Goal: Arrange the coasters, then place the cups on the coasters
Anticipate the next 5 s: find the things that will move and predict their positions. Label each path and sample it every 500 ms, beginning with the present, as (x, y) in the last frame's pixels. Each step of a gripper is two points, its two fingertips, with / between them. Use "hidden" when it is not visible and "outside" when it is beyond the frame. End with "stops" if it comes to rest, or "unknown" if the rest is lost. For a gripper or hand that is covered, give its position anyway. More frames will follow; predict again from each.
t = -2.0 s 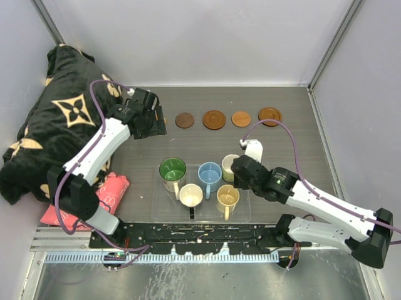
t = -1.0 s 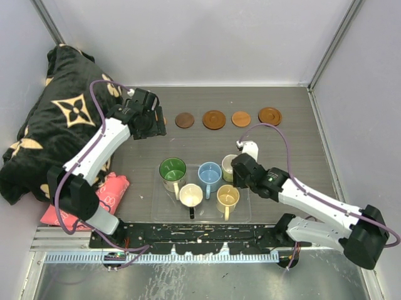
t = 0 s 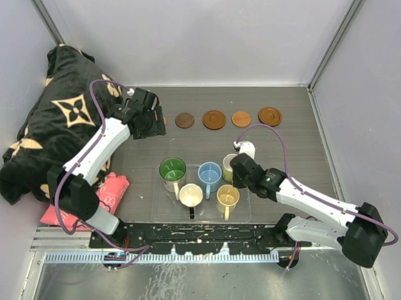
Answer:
pale green mug: (232, 167) (235, 166) (237, 166) (241, 152) (247, 131) (241, 117) (241, 112) stops
robot's right gripper: (235, 178)/(239, 177) (240, 176)/(244, 176) (240, 174)/(244, 173) (240, 158)/(244, 158) (247, 137)/(251, 137) (242, 124)/(245, 124) (243, 120)/(247, 120) (242, 115)/(246, 115) stops

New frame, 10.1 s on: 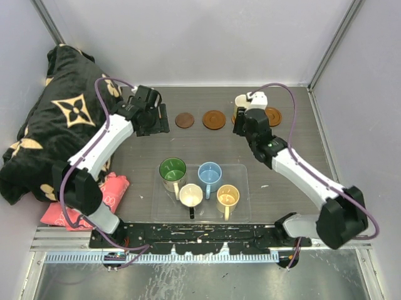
robot's left gripper: (150, 134)/(167, 131) (151, 138)/(168, 135) (151, 141)/(168, 137) (151, 142)/(167, 138) (152, 142)/(168, 139) (151, 145)/(168, 142) (150, 147)/(166, 144) stops
robot's right gripper: (236, 120)/(245, 121) (227, 150)/(236, 149) (228, 165)/(237, 164) (224, 171)/(233, 170) (224, 182)/(233, 181) (224, 183)/(232, 182) (224, 189)/(232, 188) (224, 206)/(232, 204) (223, 216)/(231, 215) stops

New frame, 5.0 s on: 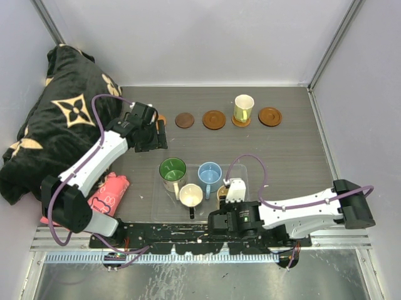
yellow mug: (227, 199) (227, 199) (226, 198) (230, 196) (232, 188) (234, 162) (232, 127) hidden hidden hidden hidden
robot's left gripper: (150, 150)/(166, 147) (150, 150)/(166, 147) (149, 150)/(166, 147) (149, 150)/(166, 148) (150, 150)/(166, 148) (150, 150)/(166, 148) (145, 150)/(162, 145) (136, 149)/(154, 142) stops
robot's right gripper: (223, 213)/(231, 212) (224, 210)/(229, 210) (225, 210)/(229, 210) (228, 209)/(232, 209) (233, 203)/(237, 203) (240, 175)/(244, 175) (227, 136)/(231, 136) (197, 122)/(200, 122) (188, 120)/(191, 119) (184, 119)/(187, 118) (183, 118)/(186, 118)

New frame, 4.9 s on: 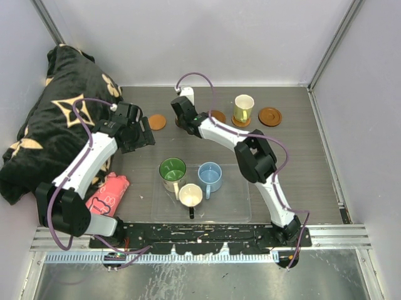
robot's left gripper: (135, 149)/(153, 143) (135, 149)/(153, 143) (135, 149)/(153, 143) (135, 149)/(153, 143) (135, 149)/(153, 143) (135, 149)/(153, 143) (135, 149)/(153, 143) (135, 149)/(153, 143) (134, 148)/(152, 142) (141, 160)/(159, 155) (153, 181)/(172, 180)
robot's right gripper: (183, 118)/(186, 117) (183, 119)/(186, 119) (183, 119)/(186, 119) (183, 121)/(186, 120) (182, 121)/(185, 121) (182, 121)/(185, 121) (181, 120)/(186, 119) (182, 122)/(189, 122) (185, 122)/(193, 121) (200, 117)/(209, 117) (219, 127)/(229, 127)

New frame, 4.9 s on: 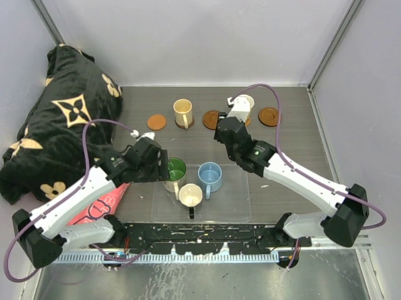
black mug with cream interior: (191, 198) (191, 198) (191, 198) (191, 198) (191, 198) (191, 198) (191, 198) (192, 196) (194, 189) (182, 172) (156, 147)
robot's left gripper: (150, 177)/(169, 176) (167, 200)/(186, 201) (183, 212)/(201, 213) (187, 212)/(200, 211) (186, 212)/(196, 211) (188, 212)/(193, 211) (189, 211)/(193, 211) (195, 214)/(198, 214) (189, 213)/(193, 213) (187, 187)/(191, 187) (146, 153)/(150, 153)
robot's right gripper: (218, 125)/(228, 125) (224, 129)/(234, 130) (232, 137)/(242, 137) (235, 138)/(245, 139) (235, 142)/(245, 143) (236, 144)/(245, 144) (235, 145)/(245, 145) (235, 146)/(245, 146) (236, 145)/(246, 145) (236, 140)/(246, 141) (231, 133)/(241, 134)

